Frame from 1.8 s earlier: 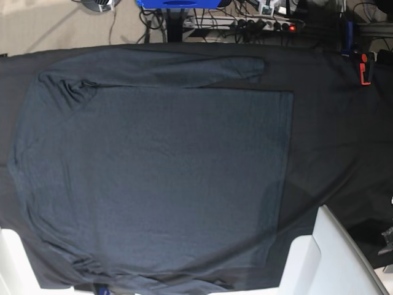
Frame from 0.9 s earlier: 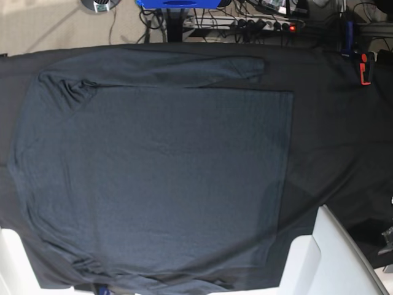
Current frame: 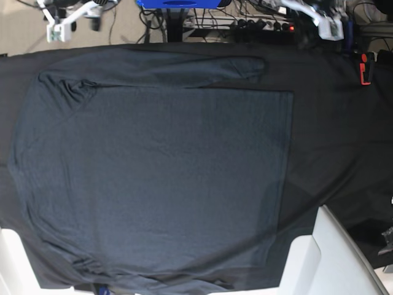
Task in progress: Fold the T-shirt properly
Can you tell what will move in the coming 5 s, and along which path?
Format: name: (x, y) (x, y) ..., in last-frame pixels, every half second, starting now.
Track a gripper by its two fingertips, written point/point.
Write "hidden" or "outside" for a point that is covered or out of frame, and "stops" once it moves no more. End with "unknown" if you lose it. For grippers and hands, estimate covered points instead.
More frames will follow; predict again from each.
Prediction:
dark blue long-sleeved T-shirt: (152, 167) (152, 167) (152, 167) (152, 167) (152, 167) (152, 167) (152, 167) (152, 167) (152, 167) (151, 171) (151, 178)
robot's left gripper: (303, 49)/(302, 49) (294, 77)/(276, 77) (264, 75)/(248, 77) (252, 80)/(250, 80) (248, 73)/(247, 73) (250, 74)/(249, 74) (250, 74)/(249, 74) (249, 74)/(248, 74) (249, 74)/(248, 74) (245, 108)/(244, 108) (240, 152)/(239, 152)
robot's right gripper: (100, 33)/(76, 33) (122, 54)/(89, 60) (120, 65)/(88, 71) (53, 98)/(26, 91) (35, 88)/(17, 76) (32, 99)/(16, 87) (35, 106)/(23, 97) (38, 105)/(26, 97) (33, 96)/(32, 95) (33, 101)/(33, 100) (26, 106)/(26, 106)

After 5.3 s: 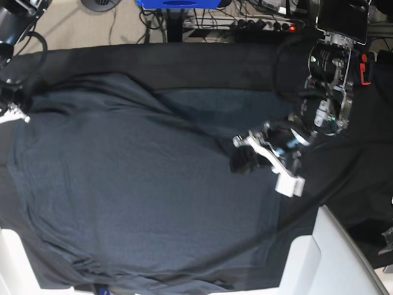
robot's left gripper: (239, 173)/(238, 173) (245, 213)/(244, 213) (247, 209)/(246, 209) (247, 208)/(246, 208) (249, 208)/(248, 209) (267, 220)/(246, 226) (294, 196)/(269, 198) (322, 119)/(306, 123) (299, 89)/(278, 93) (313, 79)/(295, 88) (312, 79)/(294, 88)
robot's right gripper: (24, 113)/(24, 113) (24, 122)/(24, 121) (37, 130)/(36, 130) (42, 134)/(42, 134) (40, 137)/(39, 137) (43, 141)/(39, 135) (38, 164)/(27, 155) (30, 127)/(19, 110) (32, 143)/(23, 125) (31, 136)/(25, 123) (33, 138)/(26, 123)

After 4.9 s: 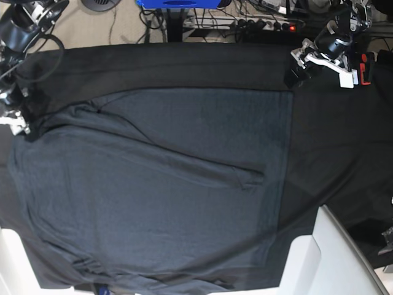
dark blue long-sleeved T-shirt: (154, 187) (154, 187) (154, 187) (154, 188) (154, 188) (153, 189) (152, 191) (152, 194) (152, 203) (153, 208) (153, 211)
robot's left gripper: (311, 78)/(293, 87) (312, 80)/(294, 89) (308, 87)/(291, 98) (298, 100)/(283, 113) (283, 105)/(272, 114) (288, 117)/(288, 117) (292, 133)/(292, 134) (283, 140)/(283, 140) (280, 156)/(280, 156) (281, 169)/(281, 170) (284, 176)/(284, 177)
robot's right gripper: (32, 136)/(26, 121) (32, 132)/(29, 126) (35, 126)/(35, 125) (35, 126)/(35, 126) (35, 126)/(34, 126) (27, 120)/(27, 120) (28, 127)/(27, 126) (34, 145)/(34, 144) (26, 150)/(26, 149) (23, 160)/(23, 160) (28, 162)/(28, 161)

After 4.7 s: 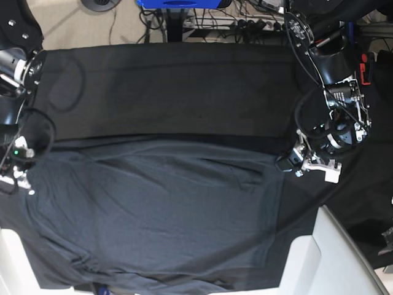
robot's left gripper: (281, 170)/(281, 170) (284, 179)/(284, 179) (284, 175)/(284, 175) (287, 176)/(287, 176) (287, 176)/(287, 177) (289, 179)/(285, 188) (333, 190)/(320, 208) (329, 110)/(311, 122) (321, 106)/(302, 112) (315, 113)/(297, 120) (316, 114)/(297, 122)
robot's right gripper: (29, 160)/(28, 159) (29, 159)/(28, 159) (31, 170)/(31, 169) (31, 170)/(30, 170) (35, 175)/(34, 175) (34, 187)/(25, 174) (21, 193)/(10, 182) (33, 147)/(32, 123) (20, 165)/(23, 144) (16, 168)/(19, 148) (20, 167)/(20, 151)

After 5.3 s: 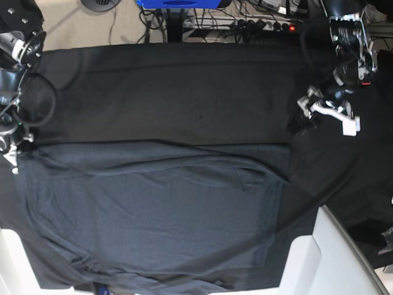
dark blue long-sleeved T-shirt: (152, 211) (152, 211) (152, 211) (152, 211) (152, 211) (153, 209) (158, 200) (161, 184) (160, 165) (158, 150) (158, 142)
robot's left gripper: (310, 125)/(295, 136) (299, 142)/(285, 156) (287, 152)/(272, 166) (294, 149)/(287, 158) (286, 153)/(286, 154) (296, 151)/(296, 152) (304, 137)/(304, 137) (312, 116)/(312, 117) (315, 101)/(314, 102) (315, 84)/(315, 85) (312, 72)/(311, 72)
robot's right gripper: (23, 159)/(23, 158) (24, 158)/(24, 157) (23, 158)/(23, 157) (23, 158)/(23, 157) (23, 158)/(23, 157) (15, 173)/(15, 173) (15, 156)/(15, 155) (14, 137)/(14, 136) (11, 108)/(11, 108) (10, 87)/(10, 86) (10, 79)/(10, 78)

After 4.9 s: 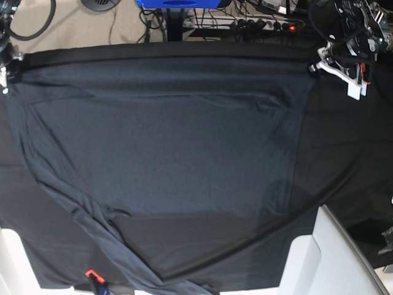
robot's left gripper: (315, 75)/(314, 76) (313, 73)/(312, 73) (312, 73)/(311, 74) (331, 70)/(312, 79) (381, 90)/(361, 103) (375, 101)/(353, 108) (373, 98)/(351, 105) (371, 95)/(350, 102) stops
robot's right gripper: (10, 81)/(10, 80) (10, 77)/(10, 76) (9, 80)/(9, 71) outside (8, 164)/outside (33, 177)/(19, 171) (40, 172)/(26, 166) (25, 169)/(11, 162) (22, 161)/(19, 160) (20, 161)/(19, 161) (19, 138)/(18, 137)

